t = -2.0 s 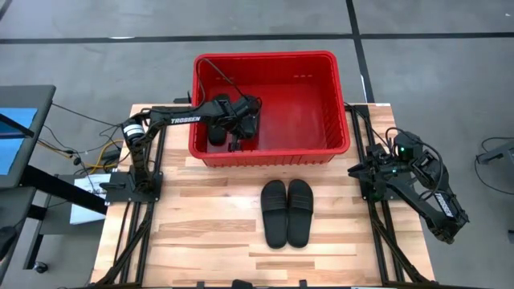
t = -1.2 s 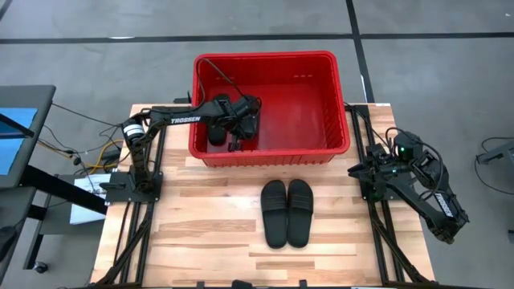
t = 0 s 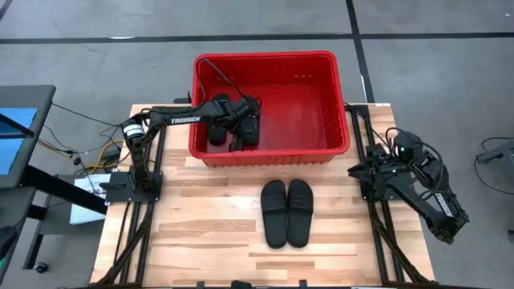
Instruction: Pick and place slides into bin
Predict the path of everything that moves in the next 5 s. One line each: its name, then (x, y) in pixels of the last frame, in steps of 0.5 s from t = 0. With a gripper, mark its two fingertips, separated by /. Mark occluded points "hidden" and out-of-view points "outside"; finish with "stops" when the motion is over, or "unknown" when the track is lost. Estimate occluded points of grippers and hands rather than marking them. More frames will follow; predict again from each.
robot's left gripper: (249, 131)/(247, 140) (249, 131)/(247, 140) (249, 132)/(247, 140) (249, 129)/(248, 138) (247, 109)/(246, 118) (248, 120)/(245, 129) (248, 121)/(246, 131) (233, 133)/(231, 145) (212, 165)/(208, 176) (205, 180)/(202, 190) (203, 183)/(200, 193)

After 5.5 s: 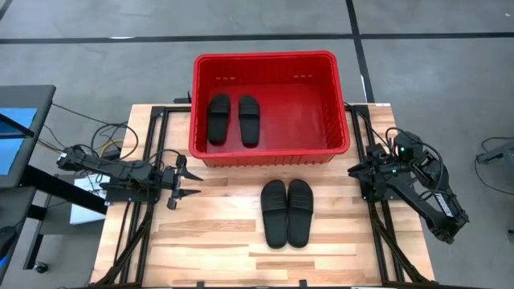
robot's right gripper: (348, 175)/(347, 172) (348, 175)/(347, 172) (347, 172)/(347, 169) (351, 149)/(350, 146) (348, 137)/(346, 133) (327, 164)/(325, 159) (321, 198)/(320, 194) (314, 235)/(314, 229) (308, 256)/(307, 242) (303, 256)/(301, 242) (292, 244)/(293, 234)

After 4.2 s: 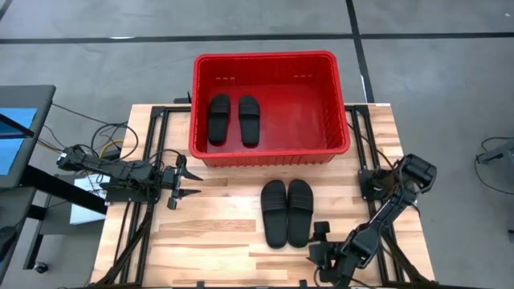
black slide sandal: (300, 213) (300, 213) (300, 213) (301, 214) (302, 214) (309, 186) (323, 119) (315, 106) (308, 93) (309, 96) (311, 102)
robot's right gripper: (306, 258)/(305, 244) (298, 254)/(296, 241) (293, 241)/(293, 239) (301, 249)/(301, 249) (304, 259)/(304, 258) (300, 230)/(300, 229) (313, 157)/(313, 156) (304, 127)/(305, 126) (301, 107)/(301, 107) (304, 111)/(304, 111) (306, 116)/(306, 116)

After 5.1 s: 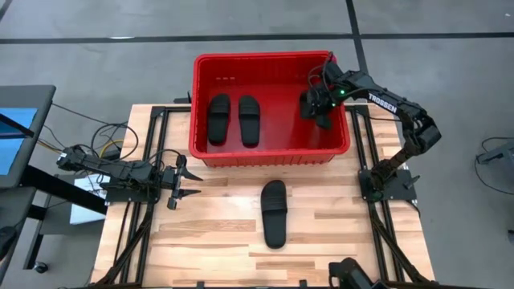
black slide sandal: (311, 104) (311, 112) (311, 114) (310, 119) stops
robot's right gripper: (307, 118)/(307, 118) (307, 128)/(307, 128) (309, 130)/(309, 129) (310, 131)/(310, 127) (310, 129)/(310, 126) (299, 105)/(300, 101) (287, 94)/(288, 89) (272, 110)/(273, 105) (270, 133)/(270, 127) (280, 175)/(280, 170) (276, 218)/(276, 212)

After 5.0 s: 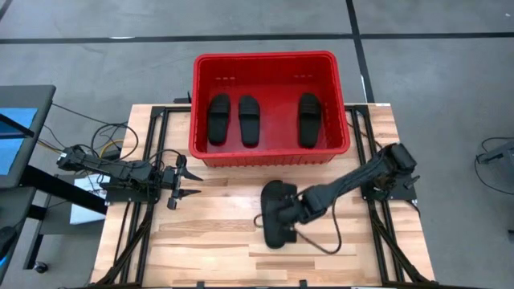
black slide sandal: (274, 214) (274, 214) (274, 214) (274, 214) (274, 213) (275, 213) (276, 214) (277, 221) (275, 216) (269, 202) (272, 161)
robot's right gripper: (276, 218)/(276, 212) (271, 248)/(271, 242) (274, 252)/(274, 246) (276, 250)/(276, 245) (277, 248)/(277, 243) (275, 243)/(275, 241) (275, 247)/(275, 247) (278, 254)/(278, 254) (281, 250)/(281, 250) (283, 244)/(283, 244) (286, 196)/(286, 196)

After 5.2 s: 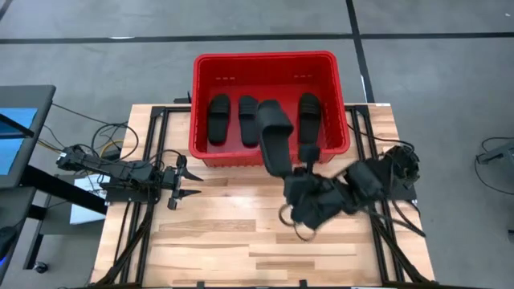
black slide sandal: (275, 137) (271, 112) (278, 105) (284, 98) (287, 96) (284, 98) (283, 98) (283, 99) (285, 101) (287, 104) (286, 106)
robot's right gripper: (284, 172)/(284, 172) (277, 140)/(277, 140) (288, 130)/(288, 130) (296, 118)/(296, 118) (289, 113)/(289, 113) (286, 114)/(286, 114) (286, 112)/(286, 112) (287, 114)/(287, 114) (292, 114)/(292, 114) (290, 117)/(290, 117) (289, 120)/(289, 120)

